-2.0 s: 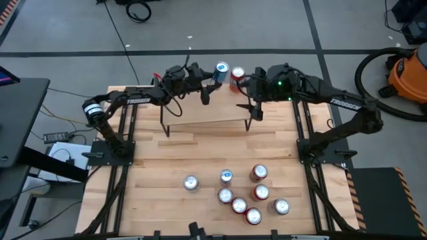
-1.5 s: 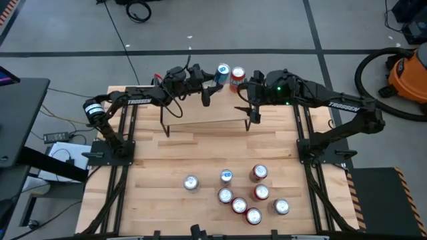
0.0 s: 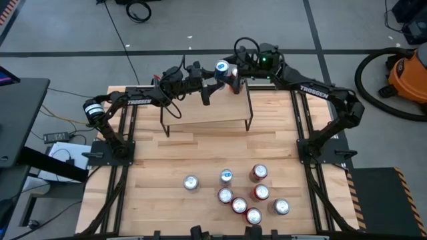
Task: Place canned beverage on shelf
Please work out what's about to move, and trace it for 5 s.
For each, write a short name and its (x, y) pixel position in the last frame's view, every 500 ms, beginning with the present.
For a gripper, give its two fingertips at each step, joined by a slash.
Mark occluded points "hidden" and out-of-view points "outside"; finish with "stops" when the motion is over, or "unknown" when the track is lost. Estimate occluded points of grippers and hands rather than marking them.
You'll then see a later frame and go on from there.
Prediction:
slim blue and silver can: (221, 73) (221, 73) (221, 74) (219, 75) (215, 75) stops
robot's left gripper: (220, 73)/(223, 83) (220, 72)/(223, 82) (219, 70)/(223, 83) (207, 70)/(214, 85) (209, 88)/(215, 106) (198, 97)/(205, 114) (195, 89)/(204, 104) (204, 80)/(212, 94) (208, 75)/(216, 88) (210, 76)/(217, 86) (211, 78)/(216, 85)
robot's right gripper: (216, 76)/(219, 61) (216, 72)/(219, 61) (216, 74)/(219, 63) (216, 71)/(219, 61) (208, 73)/(213, 63) (208, 76)/(212, 66) stops

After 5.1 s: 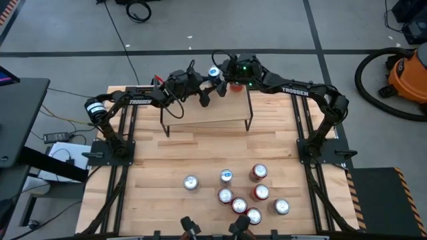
robot's right gripper: (208, 78)/(213, 68) (208, 81)/(214, 69) (210, 78)/(217, 65) (214, 76)/(220, 62) (214, 79)/(221, 64) (212, 80)/(219, 65) (219, 78)/(226, 62) (220, 80)/(226, 63) stops

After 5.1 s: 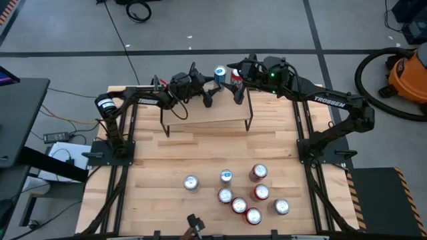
slim blue and silver can: (226, 178) (226, 178) (226, 178) (226, 178) (226, 178) (226, 178) (226, 178) (226, 178) (226, 175) (228, 164) (225, 139)
robot's left gripper: (215, 78)/(220, 88) (212, 77)/(218, 89) (205, 86)/(211, 99) (211, 118)/(212, 134) (214, 143)/(213, 159) (226, 161)/(222, 178) (232, 164)/(229, 182) (232, 166)/(230, 183) (230, 166)/(229, 178) (231, 157)/(230, 168) (229, 138)/(228, 150)
robot's right gripper: (220, 82)/(227, 66) (220, 85)/(226, 69) (224, 114)/(226, 98) (230, 137)/(231, 120) (235, 137)/(239, 122) (245, 135)/(251, 119) (250, 131)/(256, 116) stops

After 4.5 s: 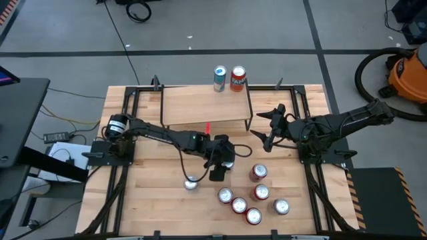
slim blue and silver can: (228, 164) (225, 139) (223, 114) (222, 95) (220, 92) (222, 97) (223, 103) stops
robot's left gripper: (231, 157)/(230, 168) (229, 138)/(228, 150) (222, 106)/(224, 117) (224, 84)/(226, 95) (222, 81)/(224, 91) (221, 90)/(223, 99) (224, 94)/(225, 104) (224, 95)/(225, 105) stops

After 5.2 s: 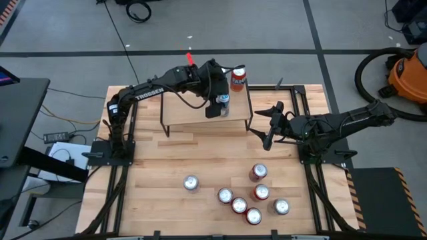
robot's left gripper: (224, 93)/(225, 107) (224, 92)/(224, 106) (219, 85)/(220, 101) (209, 127)/(208, 143) (201, 166)/(201, 183) (198, 173)/(197, 190) (197, 176)/(198, 192) (197, 176)/(198, 193) (196, 174)/(197, 190) (197, 171)/(198, 187) (198, 170)/(200, 186)

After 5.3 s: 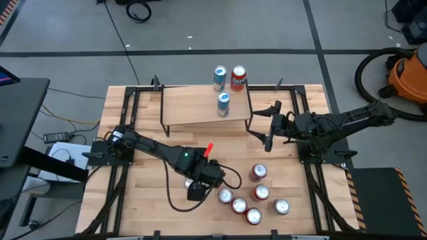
robot's left gripper: (204, 168)/(203, 184) (221, 168)/(221, 184) (228, 160)/(229, 176) (227, 159)/(228, 179) (229, 160)/(231, 176) (229, 162)/(230, 177) (231, 159)/(231, 179) (229, 162)/(230, 174) (229, 161)/(229, 176) (229, 160)/(229, 180) (229, 161)/(229, 180)

